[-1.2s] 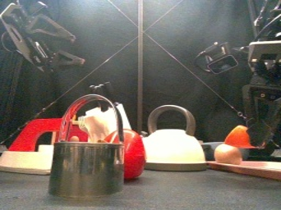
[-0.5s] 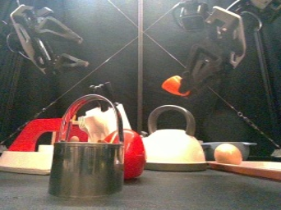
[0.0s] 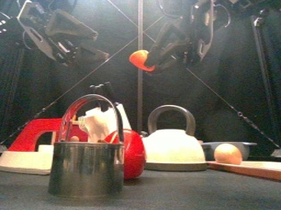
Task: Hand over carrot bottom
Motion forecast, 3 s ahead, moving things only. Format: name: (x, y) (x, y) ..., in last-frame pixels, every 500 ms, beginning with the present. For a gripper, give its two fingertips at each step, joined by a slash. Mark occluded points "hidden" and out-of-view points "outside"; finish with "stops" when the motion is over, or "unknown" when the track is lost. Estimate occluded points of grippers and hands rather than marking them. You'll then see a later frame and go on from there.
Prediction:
orange carrot piece: (142, 61) (132, 57) (131, 55) (130, 56) stops
left gripper: (97, 36)/(108, 56) (112, 33)/(122, 53) (128, 42)/(127, 63) (128, 42)/(127, 63) (128, 43)/(127, 63) (128, 44)/(127, 62) (130, 48)/(125, 59)
right gripper: (145, 65)/(150, 71) (135, 62)/(141, 67) (133, 60)/(140, 65) (133, 61)/(139, 66) (132, 61)/(138, 67) stops

